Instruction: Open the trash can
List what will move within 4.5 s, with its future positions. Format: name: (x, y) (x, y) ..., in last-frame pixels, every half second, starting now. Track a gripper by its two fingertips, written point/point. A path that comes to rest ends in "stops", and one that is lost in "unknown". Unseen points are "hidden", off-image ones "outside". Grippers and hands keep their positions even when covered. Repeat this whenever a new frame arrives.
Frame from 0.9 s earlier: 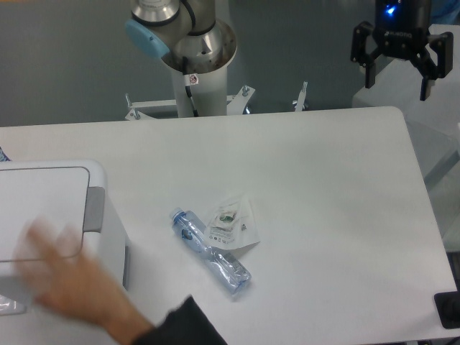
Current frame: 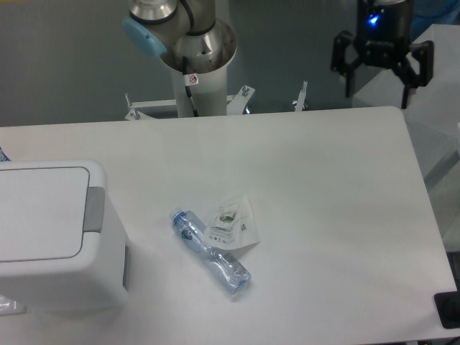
gripper: (404, 106)/(352, 96) (358, 125)/(303, 117) (307, 151)/(250, 147) (278, 166)/(221, 162) (241, 183)/(184, 182) (200, 208)/(142, 209) (173, 212)/(115, 213) (156, 212)/(98, 212) stops

